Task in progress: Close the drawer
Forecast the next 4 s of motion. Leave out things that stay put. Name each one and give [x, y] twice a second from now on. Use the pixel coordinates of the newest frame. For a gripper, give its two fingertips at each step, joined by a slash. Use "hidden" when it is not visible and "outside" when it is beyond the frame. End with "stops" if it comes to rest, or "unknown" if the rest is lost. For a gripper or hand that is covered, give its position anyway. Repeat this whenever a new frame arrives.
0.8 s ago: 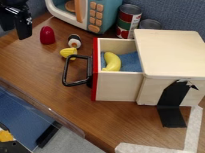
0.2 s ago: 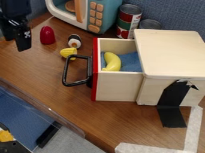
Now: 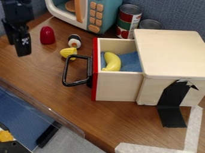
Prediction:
wooden drawer with red front: [115, 69] [115, 69] [115, 69] [117, 69] [119, 69] [124, 69] [140, 70] [152, 70] [158, 71]
black robot gripper: [24, 55]/[12, 44] [28, 72]/[22, 58] [37, 87]/[34, 71] [48, 90]/[44, 73] [59, 92]/[54, 76] [71, 95]/[66, 78] [88, 94]/[81, 77] [103, 96]/[94, 79] [110, 98]/[100, 81]

